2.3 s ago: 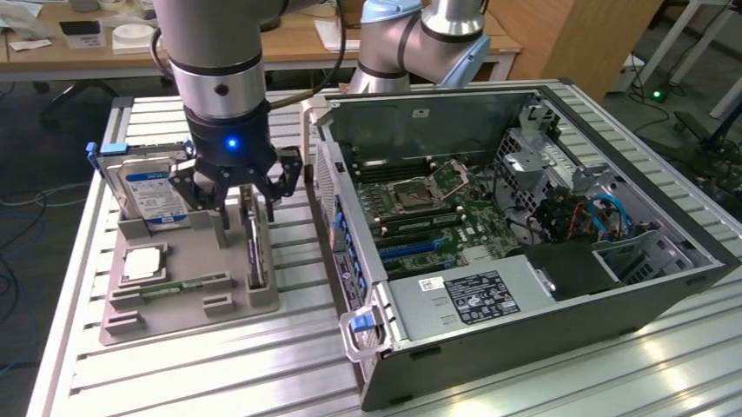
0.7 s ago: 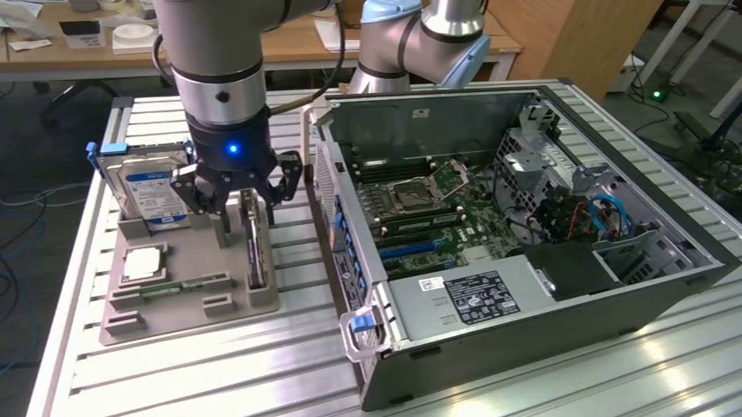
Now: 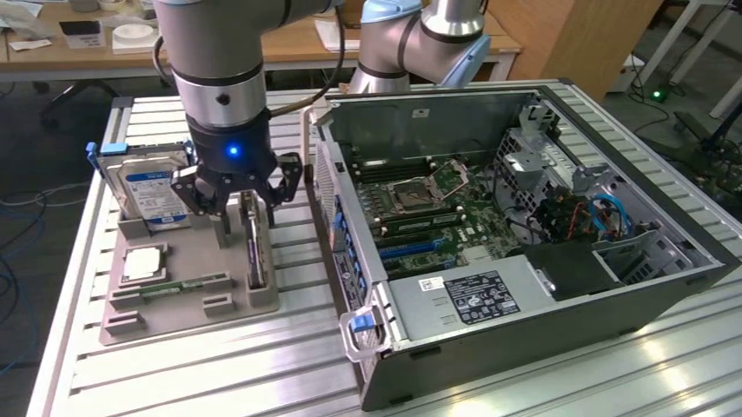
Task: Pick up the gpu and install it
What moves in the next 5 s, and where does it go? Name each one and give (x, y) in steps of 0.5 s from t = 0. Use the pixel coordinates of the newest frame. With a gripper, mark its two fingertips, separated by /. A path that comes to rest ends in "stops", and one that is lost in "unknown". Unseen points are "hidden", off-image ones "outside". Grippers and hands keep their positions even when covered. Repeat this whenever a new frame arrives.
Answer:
gripper: (269, 222)/(229, 229) (269, 224)/(230, 230) (269, 225)/(230, 231) (269, 226)/(230, 232) (269, 227)/(230, 233) (270, 230)/(231, 237) (270, 234)/(232, 240) stops

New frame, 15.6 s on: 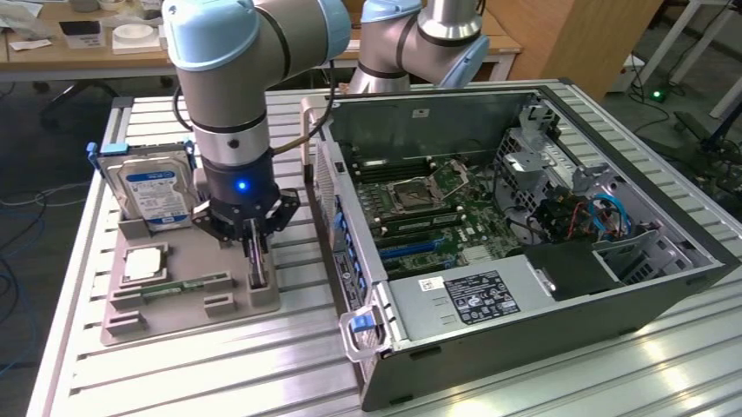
graphics card: (255, 247) (255, 247) (255, 247) (255, 247) (255, 247) (254, 244) (254, 240) (253, 235) (252, 229) (251, 225) (250, 222)
gripper: (264, 250)/(248, 253) (262, 250)/(249, 252) (262, 250)/(249, 252) (262, 250)/(249, 252) (262, 250)/(249, 252) (262, 247)/(248, 250) (261, 243)/(248, 245) (260, 237)/(246, 240) (260, 232)/(245, 234) stops

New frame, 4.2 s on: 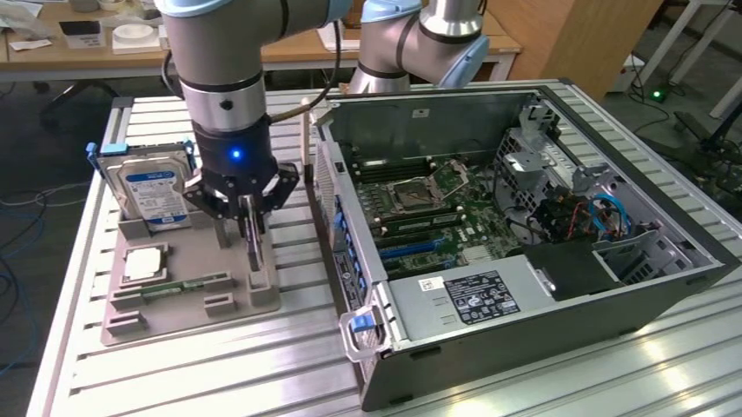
graphics card: (252, 227) (251, 224) (250, 220) (249, 217) (248, 212) (248, 208) (248, 205) (247, 202) (245, 191) (243, 180) (241, 169)
gripper: (259, 230)/(245, 233) (259, 229)/(245, 232) (258, 225)/(244, 227) (258, 221)/(243, 224) (257, 217)/(242, 220) (257, 213)/(242, 215) (256, 212)/(241, 214) (256, 207)/(240, 209) (254, 200)/(239, 202) (253, 190)/(237, 192) (251, 179)/(235, 181)

